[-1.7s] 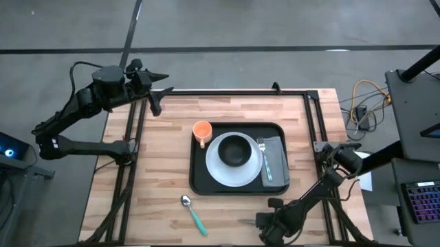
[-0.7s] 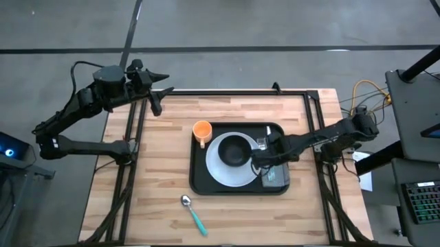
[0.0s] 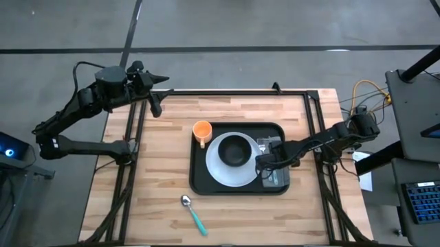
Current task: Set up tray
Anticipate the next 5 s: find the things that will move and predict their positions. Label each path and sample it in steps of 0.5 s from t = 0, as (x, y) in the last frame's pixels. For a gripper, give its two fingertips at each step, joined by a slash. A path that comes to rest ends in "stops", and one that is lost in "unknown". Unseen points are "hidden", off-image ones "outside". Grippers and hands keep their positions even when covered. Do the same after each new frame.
robot's left gripper: (170, 78)/(174, 88) (170, 79)/(174, 89) (159, 117)/(164, 120) (168, 163)/(174, 163) (192, 195)/(198, 195) (206, 208)/(211, 208) (204, 214)/(210, 213) (193, 217)/(199, 216) (191, 216)/(197, 215) (193, 217)/(198, 216) (197, 219)/(198, 219)
robot's right gripper: (272, 164)/(272, 164) (271, 162)/(276, 160) (267, 143)/(274, 139) (267, 131)/(273, 125) (267, 131)/(273, 125) (266, 132)/(271, 125) stops

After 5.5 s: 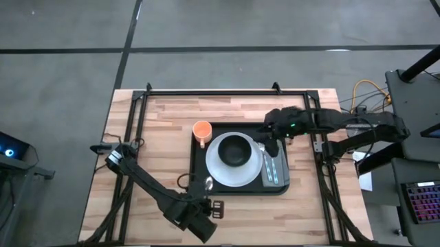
spoon with teal handle: (208, 200) (226, 167) (237, 143) (244, 139) (245, 137) (246, 134) hidden (274, 153) (276, 158) stops
robot's left gripper: (207, 204)/(208, 204) (227, 172)/(228, 172) (238, 146)/(239, 147) (241, 139)/(242, 141) (243, 138)/(244, 139) (243, 135)/(245, 137) (219, 114)/(230, 123) (188, 95)/(201, 106) (176, 92)/(188, 104) stops
robot's right gripper: (254, 140)/(256, 132) (258, 136)/(257, 128) (246, 141)/(244, 132) (241, 141)/(238, 133) (241, 140)/(240, 138) (241, 138)/(241, 137) (257, 129)/(257, 129) (270, 141)/(271, 141) (277, 160)/(277, 160) (274, 160)/(275, 160) (274, 155)/(276, 155)

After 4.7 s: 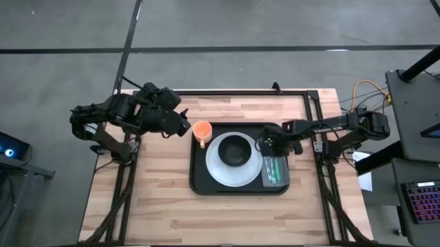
robot's left gripper: (175, 95)/(187, 107) (177, 98)/(188, 110) (172, 92)/(185, 103) (167, 99)/(178, 110) (165, 99)/(177, 110) (164, 96)/(176, 107) (164, 96)/(176, 107) (152, 96)/(163, 107) (168, 112)/(176, 123) (176, 124)/(181, 136) (164, 126)/(166, 140)
robot's right gripper: (274, 157)/(275, 157) (274, 156)/(279, 156) (272, 145)/(278, 144) (269, 154)/(276, 152) (266, 160)/(273, 158) (266, 161)/(272, 160) (264, 162)/(270, 161) (272, 144)/(278, 142) (280, 131)/(285, 128) (274, 141)/(276, 136) (275, 141)/(276, 136)

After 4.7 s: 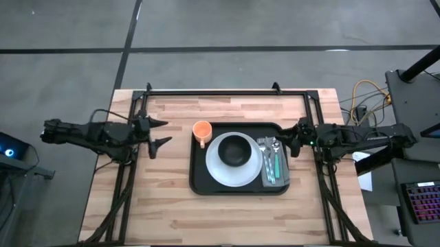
robot's left gripper: (170, 123)/(174, 136) (165, 139)/(162, 154) (169, 153)/(164, 166) (173, 155)/(168, 169) (174, 155)/(169, 169) (174, 156)/(169, 169) (174, 156)/(169, 169) (174, 156)/(169, 169) (176, 156)/(171, 169) stops
robot's right gripper: (275, 137)/(277, 132) (274, 142)/(275, 136) (273, 141)/(273, 135) (275, 149)/(273, 141) (276, 160)/(273, 151) (280, 164)/(277, 155) (287, 164)/(283, 156) (286, 164)/(283, 156) (289, 176)/(284, 168) stops

